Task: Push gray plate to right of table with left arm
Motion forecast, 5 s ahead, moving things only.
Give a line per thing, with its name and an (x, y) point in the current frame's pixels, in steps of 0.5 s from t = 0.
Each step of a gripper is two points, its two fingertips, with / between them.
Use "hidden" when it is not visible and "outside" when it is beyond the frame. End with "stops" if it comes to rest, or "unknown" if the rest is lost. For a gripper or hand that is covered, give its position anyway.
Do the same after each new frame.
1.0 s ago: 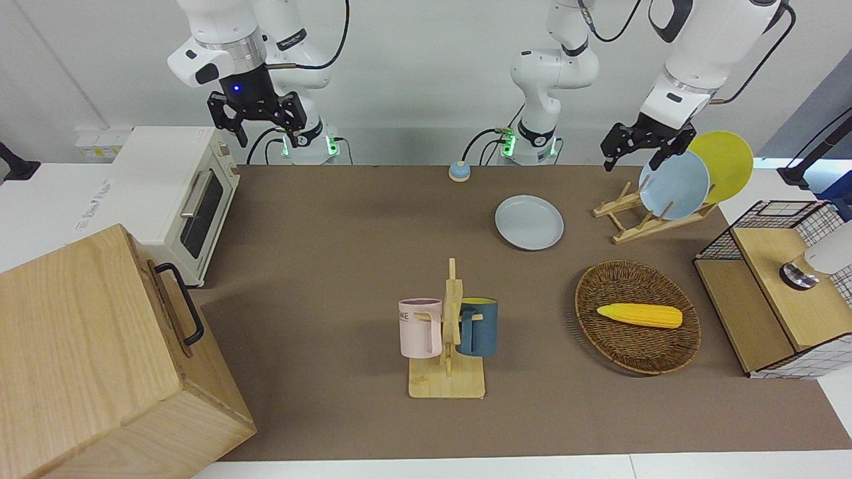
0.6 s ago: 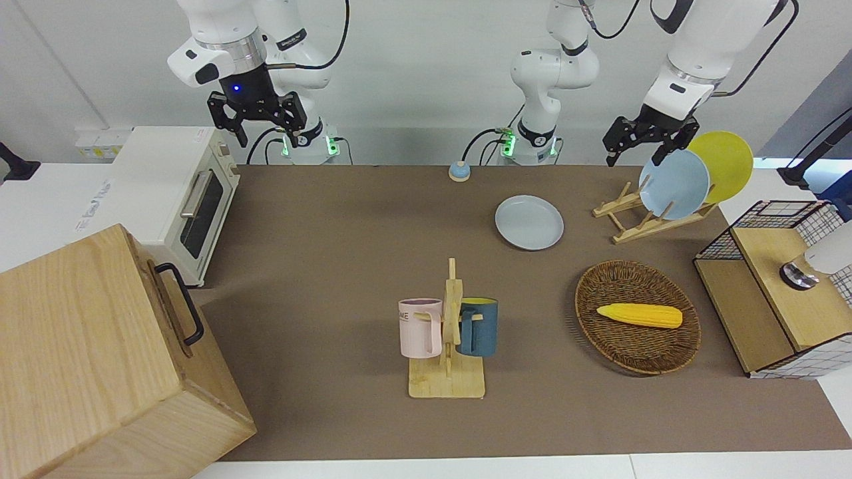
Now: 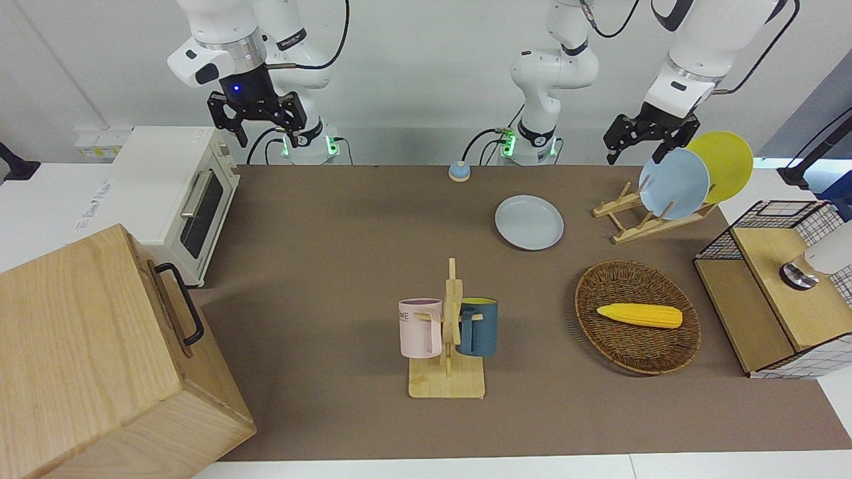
right gripper: (611, 164)/(656, 162) (608, 163)/(653, 161) (607, 168)/(650, 166) (597, 189)/(636, 186) (582, 201)/(619, 198) (565, 212)/(599, 209) (554, 214)/(585, 213) (551, 216)/(580, 215) (550, 219)/(577, 219) (553, 221)/(563, 222) (555, 221)/(558, 221)

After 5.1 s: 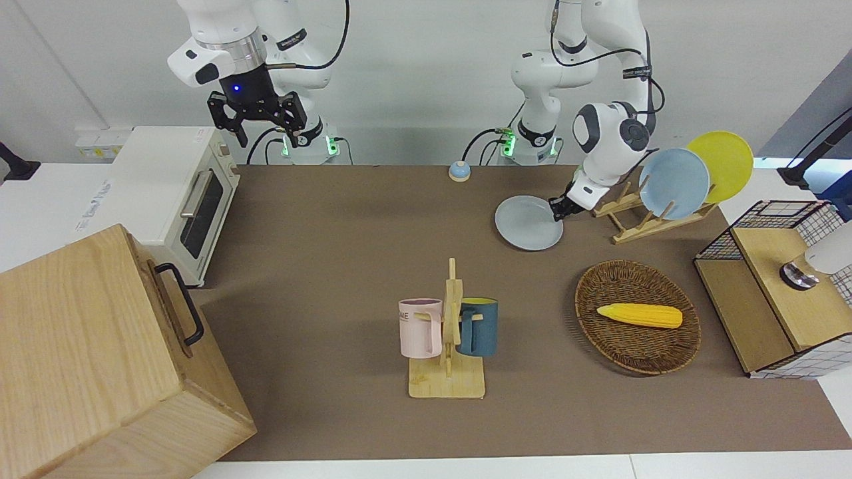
gray plate: (528, 222) (518, 224) (487, 226) (465, 226) (442, 226) (428, 228) (416, 228) (408, 229) stops
right gripper: (555, 221)/(558, 221) (545, 221)/(548, 221) (514, 221)/(516, 221) (490, 220)/(493, 220) (468, 220)/(470, 220) (453, 220)/(456, 220) (441, 220)/(444, 220) (434, 222)/(437, 222) (426, 225)/(439, 221) (414, 222)/(441, 215) (465, 218)/(497, 212)

